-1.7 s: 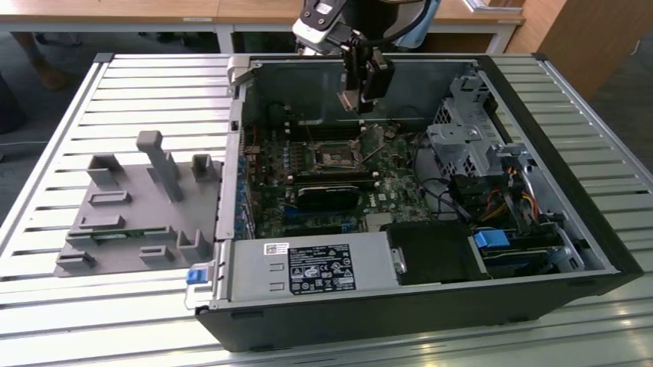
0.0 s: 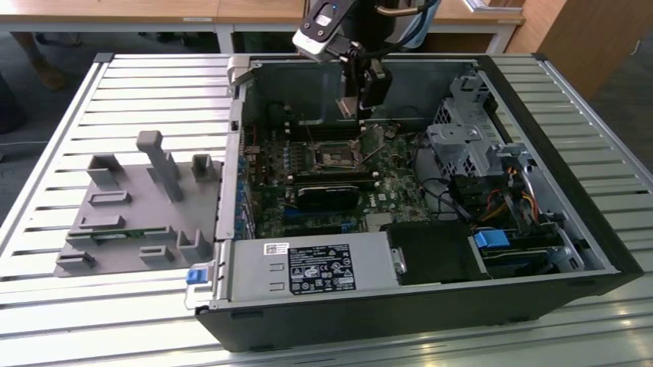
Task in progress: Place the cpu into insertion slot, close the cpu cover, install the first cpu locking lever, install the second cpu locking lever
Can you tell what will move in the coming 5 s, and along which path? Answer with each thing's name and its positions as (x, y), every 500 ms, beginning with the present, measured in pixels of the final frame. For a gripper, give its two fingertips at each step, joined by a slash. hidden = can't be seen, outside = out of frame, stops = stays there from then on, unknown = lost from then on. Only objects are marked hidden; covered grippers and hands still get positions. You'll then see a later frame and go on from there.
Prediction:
silver square CPU: (347, 107) (347, 110) (347, 112) (346, 114) (344, 117) (343, 120) (342, 122) (340, 125) (339, 127) stops
gripper: (361, 123)/(351, 104) (361, 125)/(351, 106) (360, 128)/(351, 108) (359, 130)/(351, 111) (357, 133)/(351, 114) (356, 136)/(350, 116) (351, 138)/(346, 119) (350, 142)/(345, 122) stops

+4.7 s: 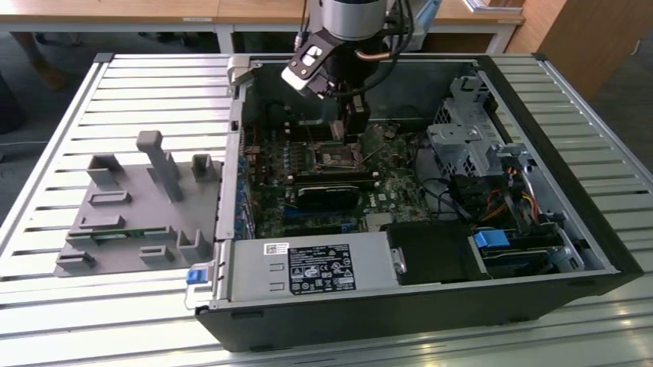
silver square CPU: (339, 129) (339, 130) (338, 131) (338, 132) (338, 133) (338, 134) (338, 135) (337, 138) stops
gripper: (349, 146)/(344, 126) (349, 147)/(344, 128) (349, 148)/(343, 128) (348, 148)/(343, 129) (348, 149)/(343, 130) (348, 150)/(343, 131) (347, 152)/(342, 133) (345, 154)/(341, 135) (342, 156)/(338, 137) stops

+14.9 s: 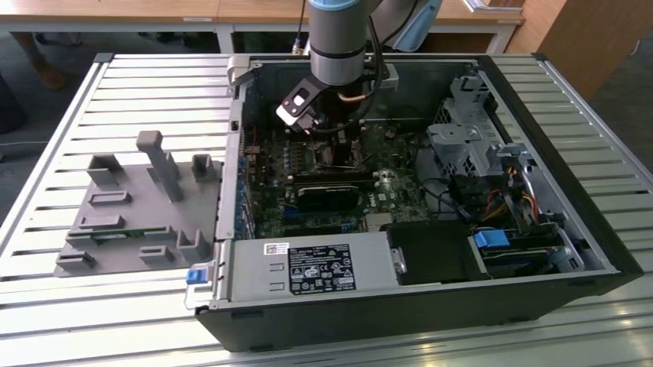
gripper: (337, 169)/(334, 149) (337, 169)/(334, 149) (337, 167)/(334, 147) (337, 164)/(334, 145) (337, 162)/(335, 150) (337, 157)/(336, 152) (336, 154)/(336, 154) stops

